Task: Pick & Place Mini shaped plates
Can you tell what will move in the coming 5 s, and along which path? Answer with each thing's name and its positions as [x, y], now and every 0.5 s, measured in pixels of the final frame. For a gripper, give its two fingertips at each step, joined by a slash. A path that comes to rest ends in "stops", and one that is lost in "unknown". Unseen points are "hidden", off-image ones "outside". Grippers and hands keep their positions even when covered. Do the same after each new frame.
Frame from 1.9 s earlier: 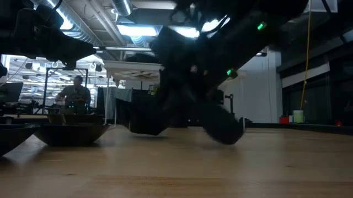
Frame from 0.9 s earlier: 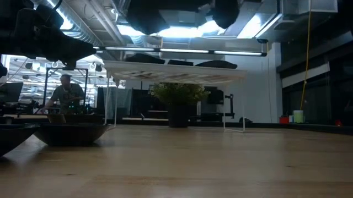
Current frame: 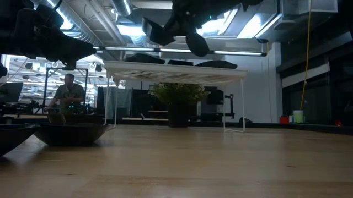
small black square bowl: [158, 32] [154, 39] [153, 43] [145, 59] stops
robot's right gripper: [160, 34]/[160, 33] [159, 40]/[158, 39] [155, 41]/[155, 40] [154, 46]/[153, 41] [144, 22]/[145, 17] outside outside outside outside [110, 34]/[110, 34] [230, 102]/[217, 100]

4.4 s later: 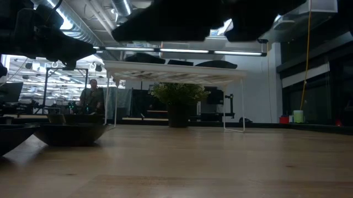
robot's left gripper: [95, 50]/[92, 47] [95, 51]/[92, 47] [95, 51]/[92, 48] [95, 50]/[92, 48] [95, 52]/[92, 46] [95, 51]/[92, 46] [93, 49]/[89, 43] [90, 46]/[85, 40] [88, 38]/[83, 32] [100, 46]/[97, 42] [109, 45]/[106, 41]
robot's right gripper: [108, 28]/[109, 28] [209, 112]/[197, 108] outside/[298, 3] outside outside outside outside [328, 9]/[312, 15] [306, 39]/[294, 42] stops

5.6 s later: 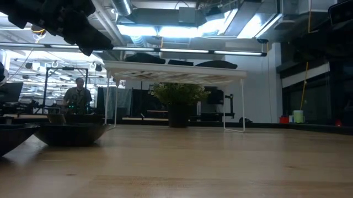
small black square bowl: [76, 124] [76, 124] [76, 124] [76, 124] [76, 124] [76, 124] [75, 123] [76, 117] [83, 93] [93, 69] [111, 44]
robot's left gripper: [113, 47]/[111, 43] [99, 63]/[93, 60] [69, 80]/[59, 78] [59, 117]/[49, 119] [67, 108]/[58, 110] [67, 110]/[58, 112] [66, 122]/[58, 126] [57, 124]/[57, 124] [65, 98]/[65, 98] [73, 62]/[73, 62] [92, 19]/[92, 19]

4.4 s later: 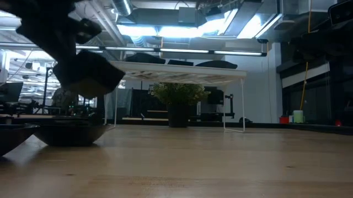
small black square bowl: [89, 74] [107, 49] [125, 25] [142, 17] [147, 27] [146, 42] [144, 46] [144, 56] stops
robot's left gripper: [72, 69]/[72, 69] [87, 27]/[87, 27] [113, 11]/[113, 11] [135, 17]/[135, 18] [140, 29]/[140, 29] [135, 43]/[135, 43] [135, 46]/[134, 47] [136, 46]/[133, 47] [117, 41]/[114, 42] [66, 59]/[64, 60] [57, 96]/[54, 98]

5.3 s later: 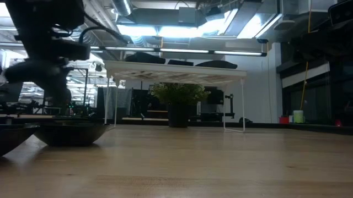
mini black square dish: [74, 123] [74, 123] [74, 123] [74, 123] [74, 123] [74, 123] [74, 123] [74, 123] [75, 118] [78, 106] [86, 83]
robot's left gripper: [66, 102]/[64, 104] [77, 81]/[79, 81] [69, 77]/[71, 77] [74, 85]/[76, 85] [66, 104]/[72, 103] [70, 118]/[74, 118] [66, 122]/[70, 123] [65, 124]/[68, 125] [68, 123]/[68, 123] [77, 104]/[77, 104] [83, 79]/[83, 79]

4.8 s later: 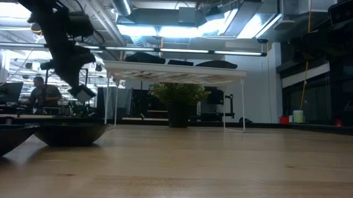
mini black square dish: [82, 93] [93, 67] [111, 43] [129, 23] [156, 13] [173, 24] [187, 40] [179, 48] [176, 51] [178, 58] [179, 64]
robot's left gripper: [78, 90]/[78, 90] [88, 65]/[88, 65] [106, 42]/[106, 42] [123, 23]/[123, 23] [149, 15]/[150, 15] [175, 23]/[175, 23] [182, 38]/[182, 38] [174, 46]/[174, 46] [172, 49]/[172, 49] [170, 51]/[171, 50] [174, 49]/[175, 48]

